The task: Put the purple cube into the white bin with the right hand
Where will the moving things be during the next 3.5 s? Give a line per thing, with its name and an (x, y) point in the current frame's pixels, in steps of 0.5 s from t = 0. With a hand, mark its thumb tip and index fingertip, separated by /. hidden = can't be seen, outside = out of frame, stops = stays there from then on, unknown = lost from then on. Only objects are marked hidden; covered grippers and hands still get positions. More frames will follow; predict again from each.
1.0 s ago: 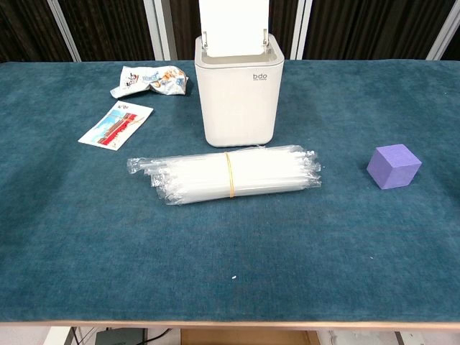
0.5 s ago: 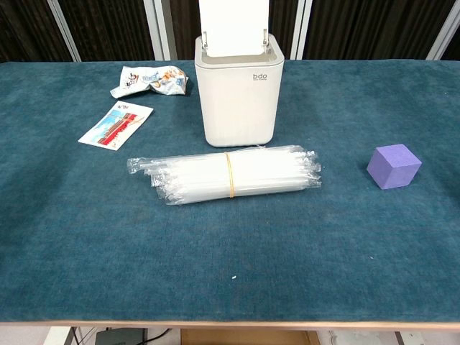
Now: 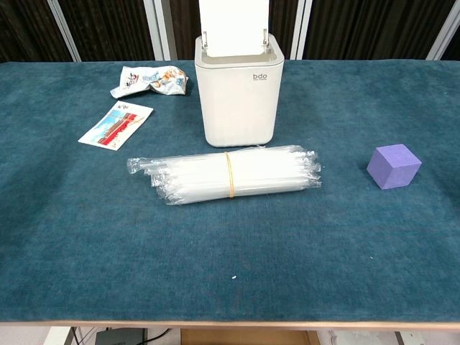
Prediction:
purple cube: (394, 166) (394, 166) (394, 166) (393, 168) (378, 65) (274, 0) (233, 53) hidden
right robot hand: outside (459, 155)/(457, 105) (427, 188)/(385, 147) (397, 180)/(377, 149) (402, 93)/(387, 52) outside (274, 45)/(247, 5) (293, 50)/(262, 0)

